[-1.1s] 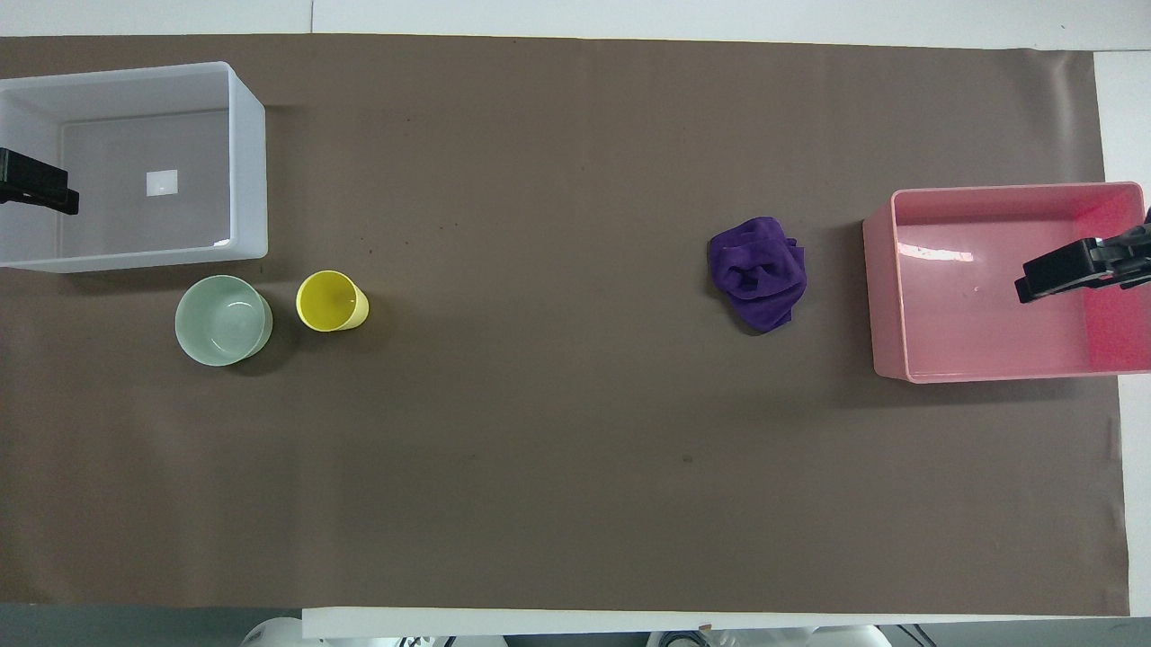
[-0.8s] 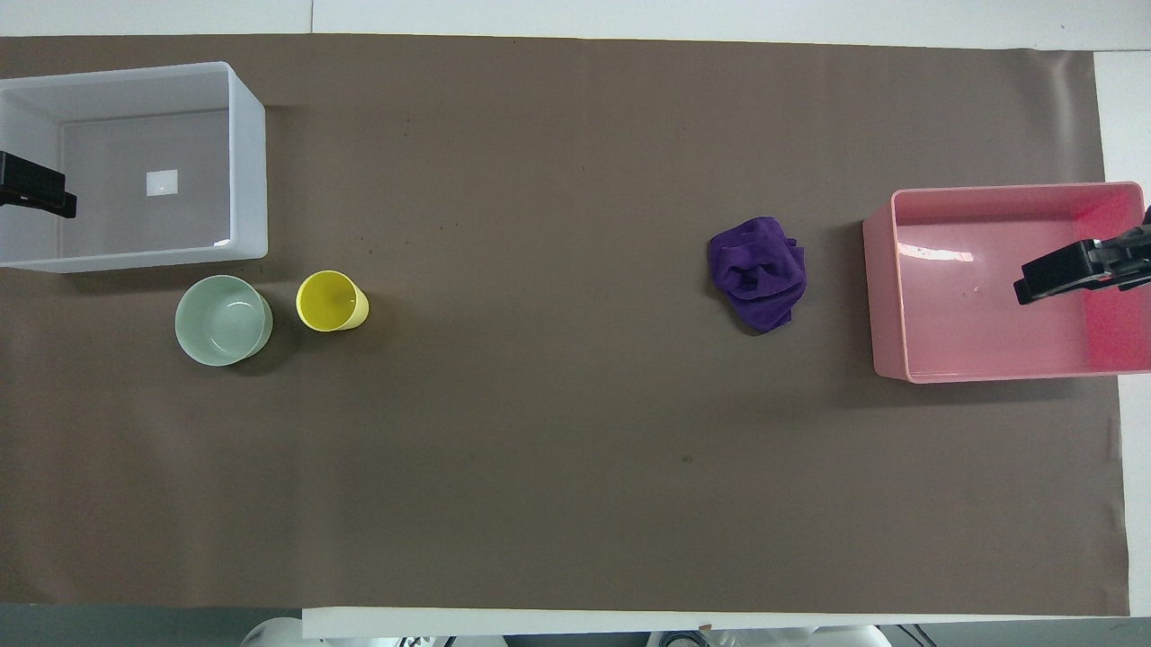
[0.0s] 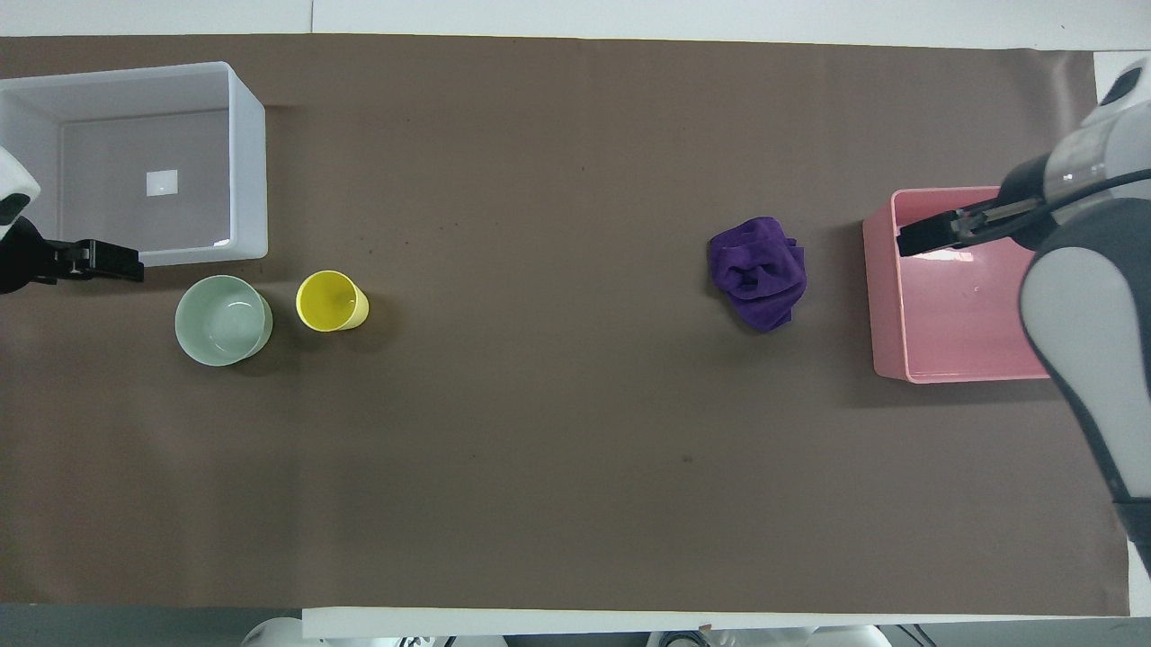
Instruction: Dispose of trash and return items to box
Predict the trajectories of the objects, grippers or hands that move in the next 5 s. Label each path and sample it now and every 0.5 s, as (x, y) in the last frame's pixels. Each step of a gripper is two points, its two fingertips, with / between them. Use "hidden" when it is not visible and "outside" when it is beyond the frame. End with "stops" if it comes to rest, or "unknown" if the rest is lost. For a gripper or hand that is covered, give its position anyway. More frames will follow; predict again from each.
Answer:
pale green bowl: (223, 320) (223, 320) (223, 320) (224, 314) (192, 279) (149, 212) (162, 157) (178, 169) stops
purple cloth: (757, 273) (757, 273) (757, 273) (759, 272) (776, 261) (849, 246) (968, 254) (989, 290) (970, 308) (957, 311) (955, 311)
robot's left gripper: (133, 270)/(50, 272) (197, 310)/(127, 315) (215, 298)/(151, 306) (200, 303)/(191, 305) (136, 306)/(133, 307) (75, 201)/(72, 202) (125, 174)/(124, 174) (140, 169)/(115, 178) (129, 186)/(57, 210) (300, 274)/(234, 297) (314, 302)/(265, 319)
robot's right gripper: (984, 228)/(904, 245) (831, 213)/(767, 232) (805, 242)/(750, 257) (782, 257)/(760, 263) (779, 252)/(772, 253) (858, 220)/(849, 222) (1013, 242)/(1004, 243) (1007, 275)/(999, 275) (996, 293)/(982, 294) (1014, 276)/(947, 278) (956, 257)/(881, 261)

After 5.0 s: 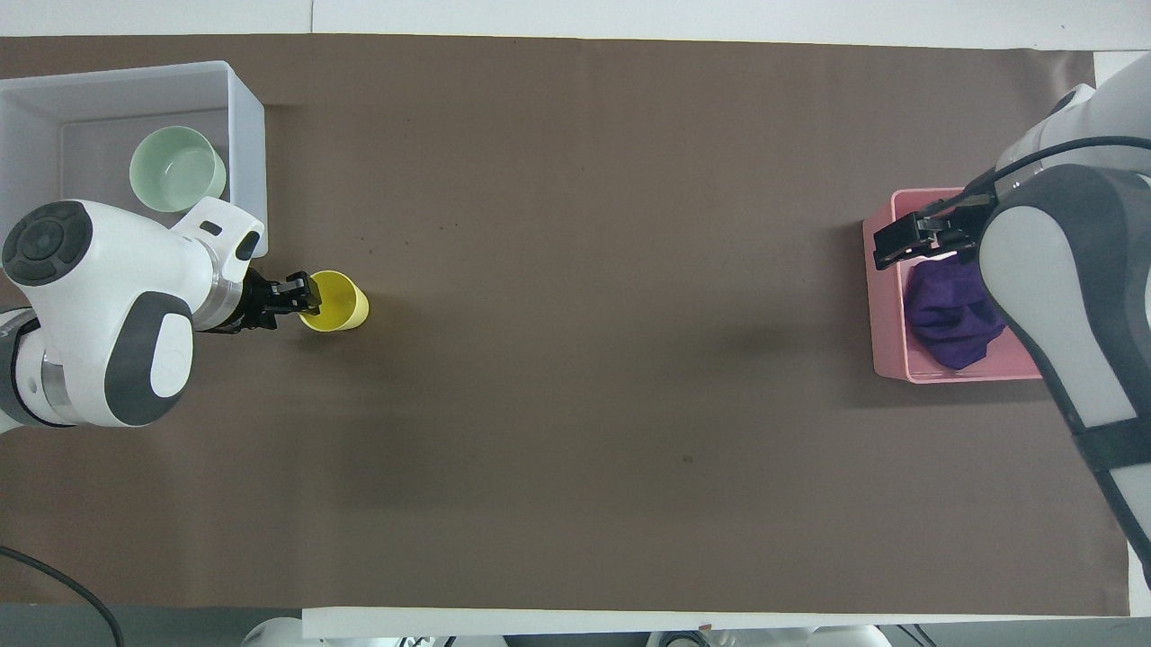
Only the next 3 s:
yellow cup: (333, 300) (320, 258) (195, 180) (143, 151) (159, 170) stops
robot's left gripper: (314, 304)/(269, 320) (300, 283)/(299, 283) (108, 177)/(107, 178) (110, 163)/(109, 164) (129, 181)/(114, 188) (137, 198)/(64, 225) (124, 272)/(34, 282)
robot's right gripper: (958, 256)/(882, 261) (1056, 270)/(964, 277) (1104, 310)/(1005, 320) (1091, 308)/(995, 326) stops

